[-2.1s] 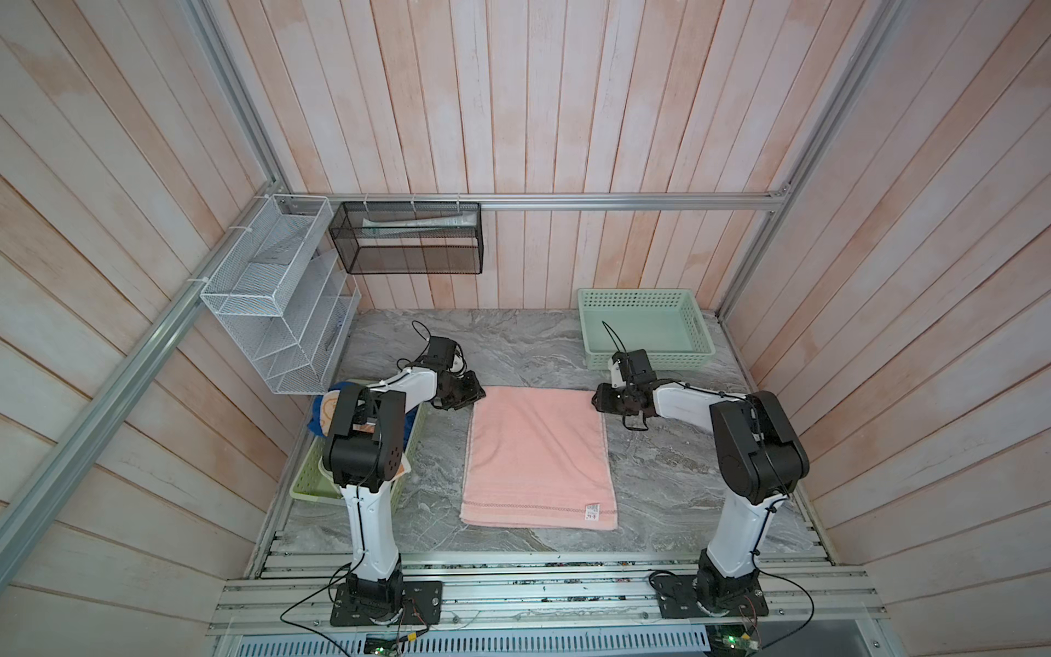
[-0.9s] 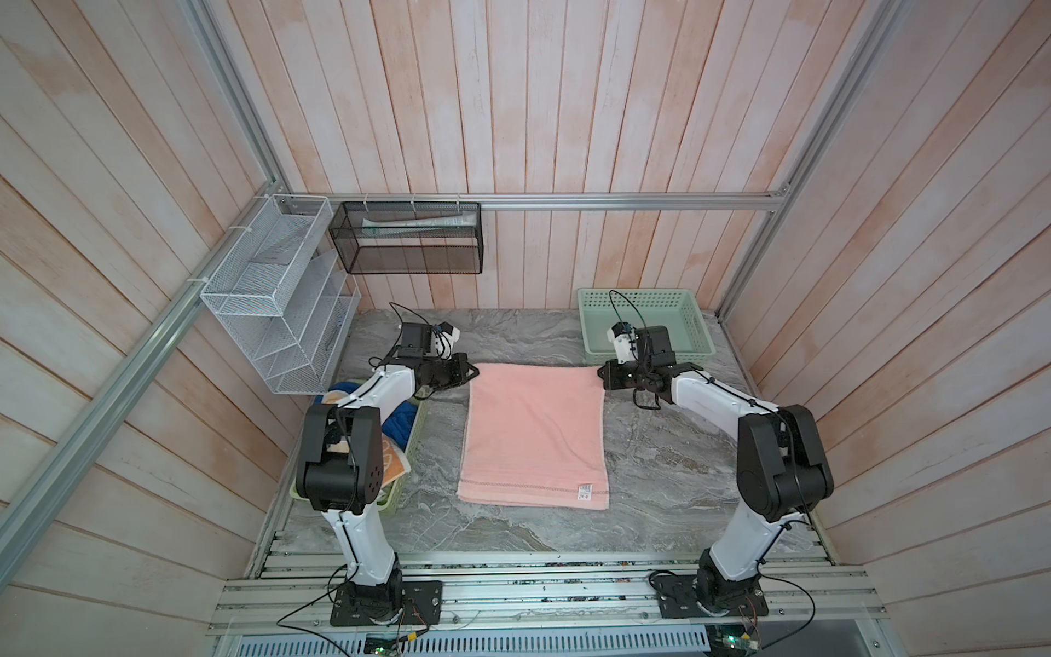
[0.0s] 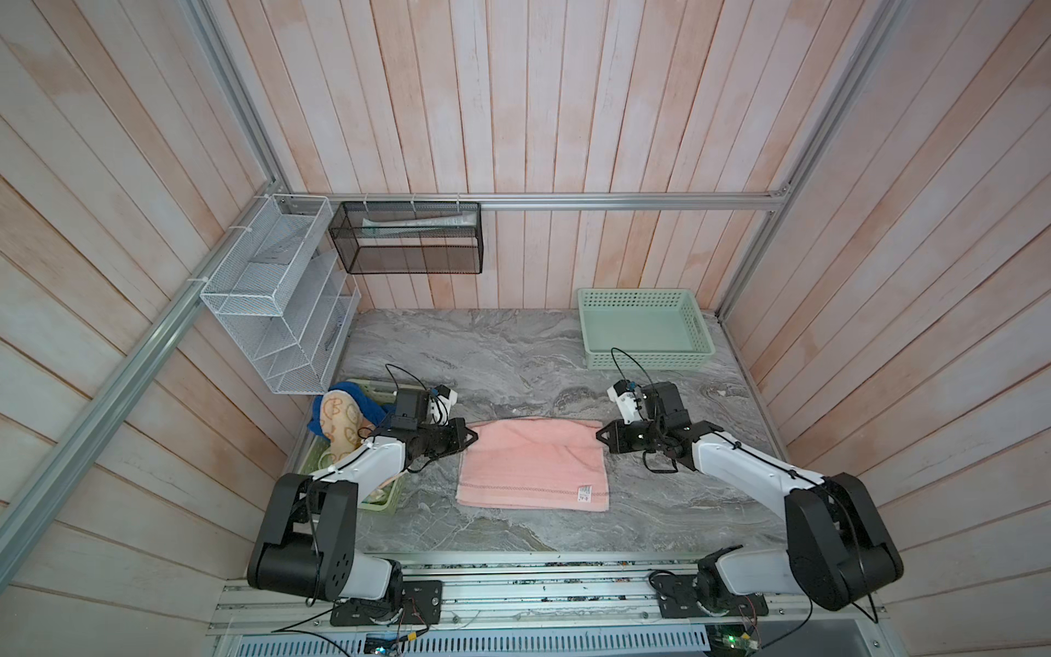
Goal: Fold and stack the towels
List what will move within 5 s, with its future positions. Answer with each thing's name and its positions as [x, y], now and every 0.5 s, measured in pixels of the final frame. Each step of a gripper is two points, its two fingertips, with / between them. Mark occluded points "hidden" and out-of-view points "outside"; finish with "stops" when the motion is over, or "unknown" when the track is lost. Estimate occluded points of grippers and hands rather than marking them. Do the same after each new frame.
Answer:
pink towel: [534, 465] [532, 468] [532, 468] [532, 468] [532, 468] [532, 468] [534, 483] [532, 481] [532, 480] [525, 474] [531, 400]
robot's left gripper: [477, 437]/[477, 437] [464, 437]/[469, 435] [450, 456]/[465, 450] [455, 485]/[470, 477] [465, 470]/[465, 470] [462, 454]/[462, 453] [456, 506]/[456, 506] [440, 490]/[459, 477] [449, 479]/[469, 468] [462, 477]/[479, 467] [460, 474]/[477, 465]
robot's right gripper: [597, 434]/[598, 434] [598, 448]/[600, 447] [598, 473]/[609, 474] [592, 479]/[605, 482] [592, 467]/[592, 467] [596, 455]/[596, 455] [605, 514]/[605, 514] [601, 485]/[616, 490] [594, 480]/[614, 490] [581, 472]/[583, 473] [553, 372]/[553, 372]

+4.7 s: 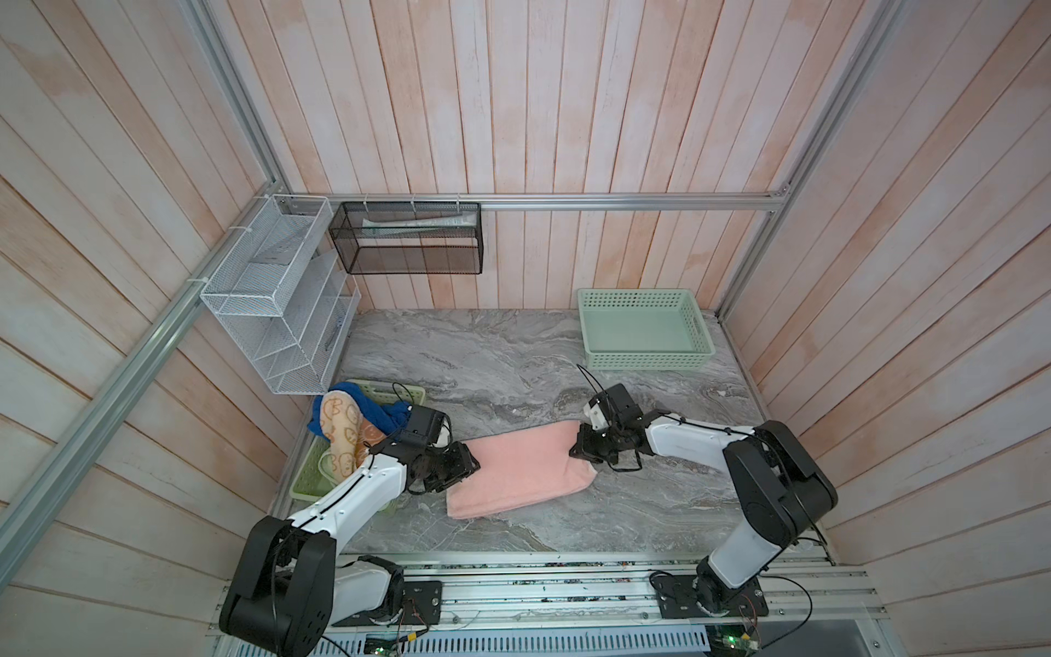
pink towel: [519, 470] [539, 353] [560, 340] [535, 387] [532, 383] [556, 361] [568, 353] [584, 344] [592, 346] [614, 370] [621, 404]
mint green plastic basket: [644, 327] [644, 327] [639, 337] [614, 380] [603, 399] [604, 396] [607, 396] [618, 399] stops
robot's left gripper: [462, 476]/[479, 467] [459, 472]/[476, 462] [460, 469]/[477, 459] [458, 465]/[476, 456] [451, 455]/[469, 446] [448, 455]/[466, 445] [448, 454]/[466, 444] [464, 446]/[481, 439] [511, 418]/[527, 413] [515, 418]/[531, 414] [524, 414]/[540, 410]
robot's right gripper: [571, 452]/[572, 452] [568, 316]/[569, 316] [590, 355]/[591, 355] [557, 406]/[558, 406] [557, 334]/[558, 334] [584, 327]/[585, 327] [598, 322]/[599, 322] [611, 313]/[612, 313] [612, 307]/[613, 307] [638, 354]/[639, 355] [653, 392]/[662, 394]

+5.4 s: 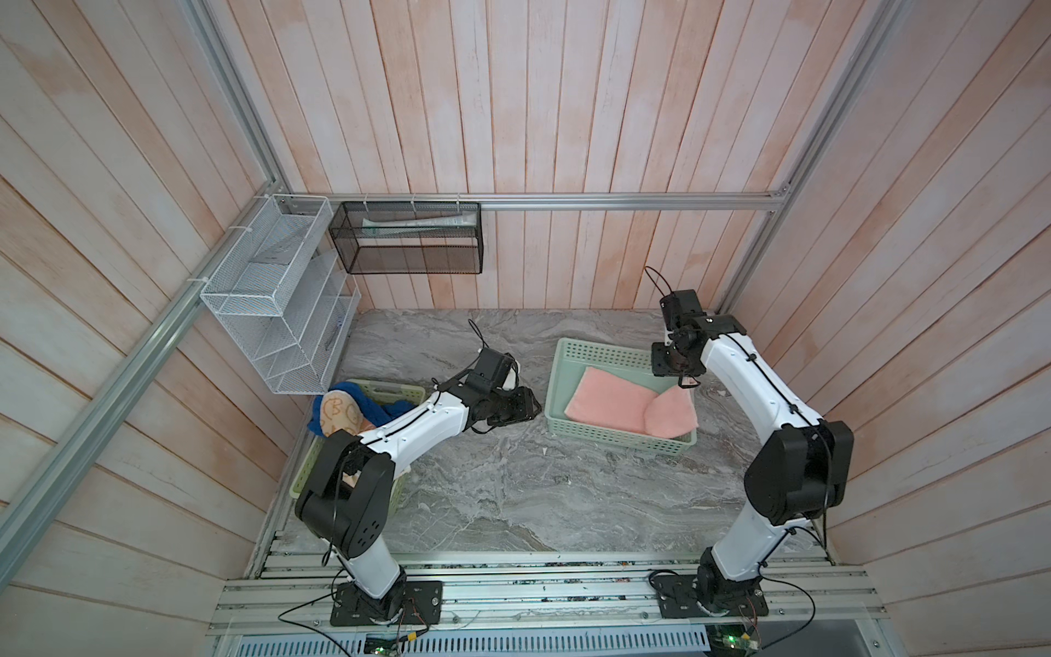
pink towel: [631, 406] [631, 406] [624, 403] [614, 397] [609, 393] [617, 379] [624, 371] [630, 368] [633, 361] [632, 347] [631, 342]
blue towel: [365, 414] [365, 414] [365, 414] [365, 414] [365, 414] [367, 414] [368, 414] [369, 415] [375, 398] [388, 353] [512, 376]
mint green plastic basket: [621, 396] [621, 396] [620, 395] [616, 391] [620, 388] [630, 381] [634, 377] [634, 375] [634, 367] [634, 350] [634, 345]
robot's left gripper: [524, 413]/[541, 410] [534, 416]/[551, 412] [551, 416]/[561, 413] [551, 416]/[563, 413] [461, 359]/[482, 354] [331, 443]/[357, 420] [333, 447]/[359, 427] [376, 421]/[398, 409] [386, 412]/[386, 412] [381, 323]/[382, 322] [460, 321]/[486, 319]
robot's right gripper: [657, 367]/[677, 368] [611, 381]/[621, 383] [575, 383]/[582, 384] [582, 374]/[596, 373] [631, 404]/[641, 406] [641, 368]/[652, 370] [647, 353]/[660, 356] [589, 373]/[601, 372] [599, 440]/[613, 439] [620, 385]/[631, 386] [620, 363]/[631, 364]

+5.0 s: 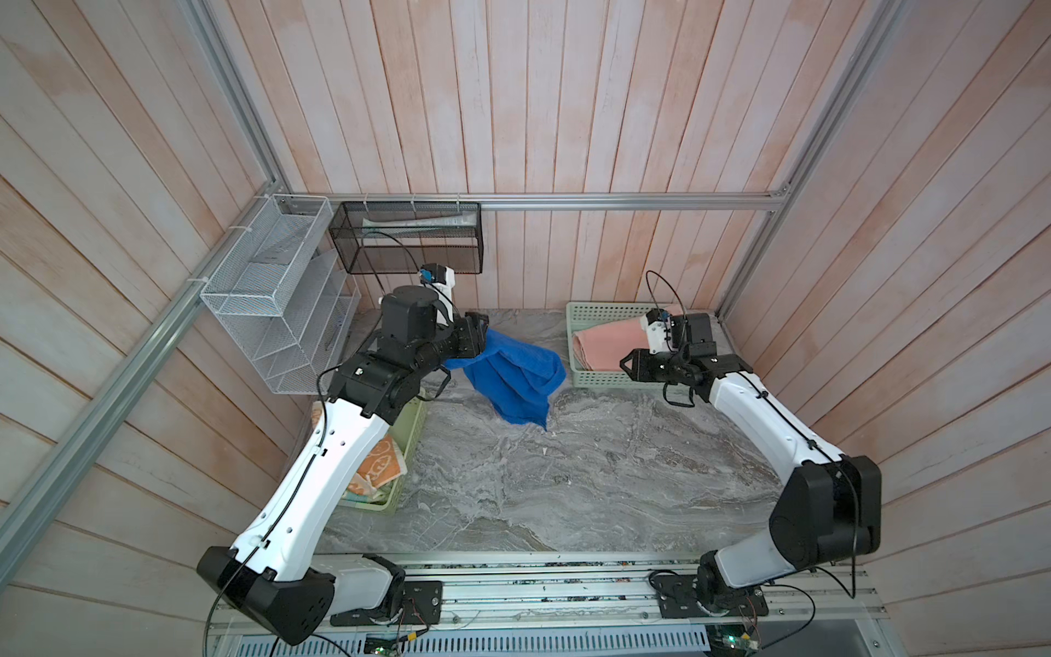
blue towel: [512, 376] [525, 439] [525, 439] [525, 433] [529, 421] stops
robot's left gripper: [460, 321]/[486, 320] [458, 415]/[478, 411] [479, 435]/[497, 431] [488, 446]/[508, 439] [499, 397]/[499, 397] [488, 397]/[507, 392] [485, 432]/[500, 425] [494, 433]/[510, 424] [494, 434]/[510, 426] [494, 434]/[510, 426] [486, 427]/[502, 418]
robot's right gripper: [620, 363]/[631, 364] [569, 444]/[580, 441] [551, 466]/[564, 463] [555, 457]/[556, 457] [561, 417]/[561, 417] [587, 437]/[597, 436] [583, 453]/[593, 451] [572, 445]/[582, 443] [561, 433]/[571, 432] [559, 435]/[565, 434] [562, 422]/[562, 422]

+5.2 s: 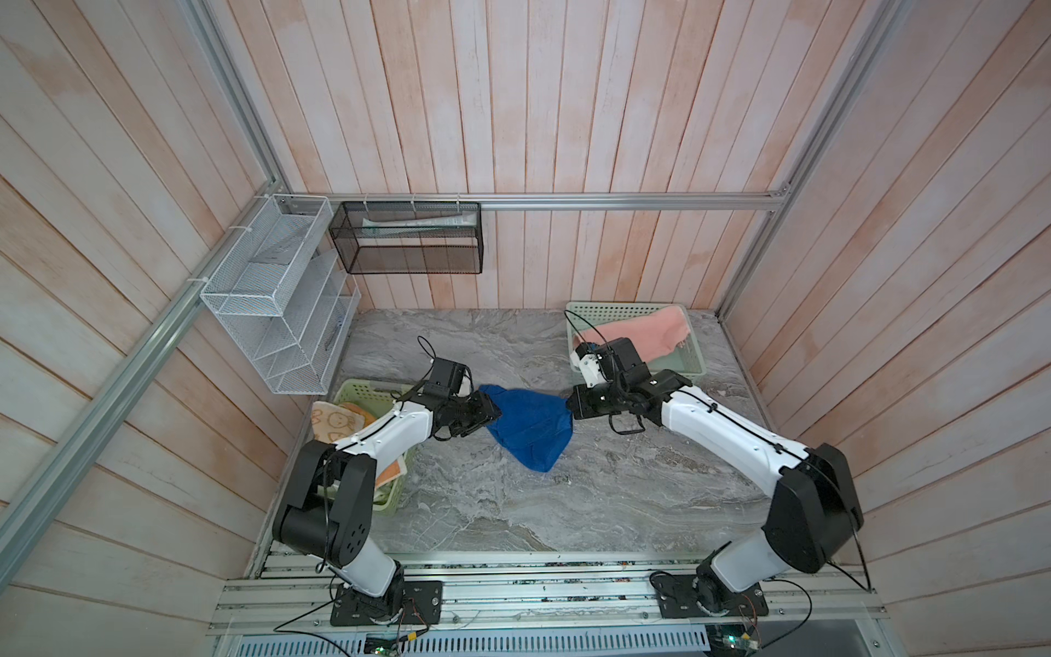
blue towel: [530, 425] [550, 434] [555, 437] [553, 433] [537, 429] [538, 448] stops
robot's left gripper: [485, 422]/[501, 413] [500, 423]/[514, 416] [523, 450]/[535, 440] [523, 419]/[523, 419] [499, 372]/[522, 367] [489, 430]/[500, 424] [504, 424]/[514, 418] [513, 425]/[519, 421] [517, 422]/[525, 416] [521, 415]/[522, 415] [514, 408]/[514, 408]
robot's right gripper: [566, 405]/[566, 405] [606, 440]/[606, 440] [602, 437]/[603, 437] [604, 418]/[604, 418] [598, 451]/[598, 451] [596, 475]/[596, 475] stops

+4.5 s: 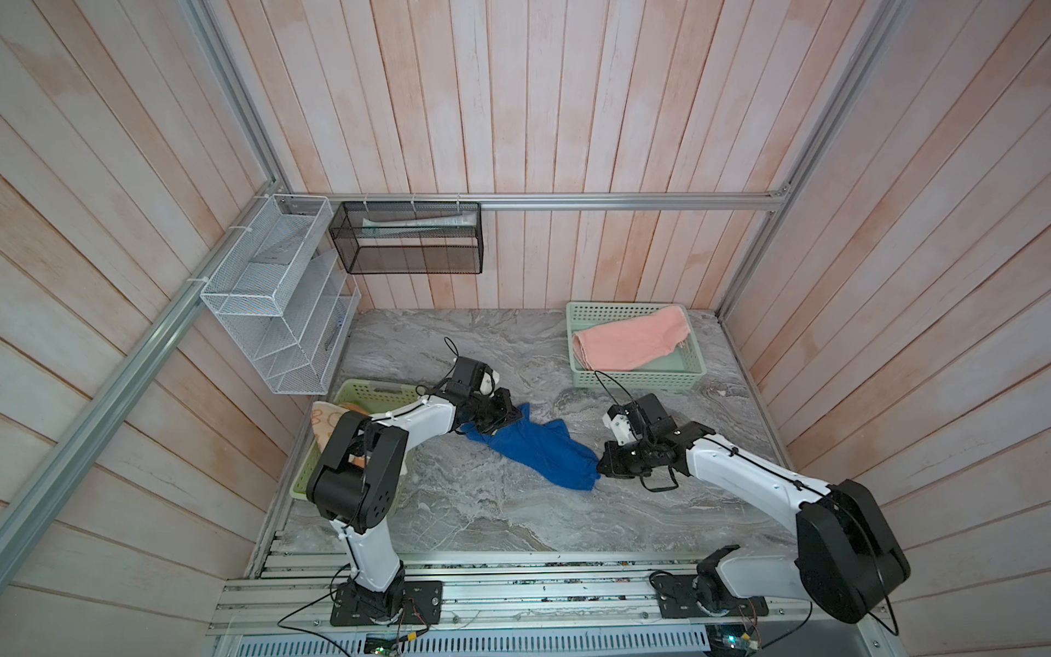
blue towel: [537, 447] [537, 447] [540, 450] [540, 449] [535, 446] [525, 424] [517, 385] [518, 373] [516, 368] [497, 333] [498, 342]
robot's left gripper: [521, 415]/[522, 415] [514, 408]/[514, 408] [511, 417]/[511, 417] [511, 417]/[511, 417] [509, 412]/[509, 412] [484, 355]/[484, 355] [389, 281]/[389, 281] [421, 250]/[422, 250] [445, 281]/[445, 281] [436, 264]/[436, 264] [332, 214]/[332, 214]
robot's right gripper: [597, 467]/[597, 468] [595, 468]/[597, 468] [581, 485]/[592, 489] [573, 471]/[585, 478] [573, 465]/[577, 467] [580, 399]/[581, 399] [635, 323]/[635, 323] [610, 258]/[610, 257] [567, 285]/[567, 285] [576, 293]/[576, 292] [600, 306]/[600, 306]

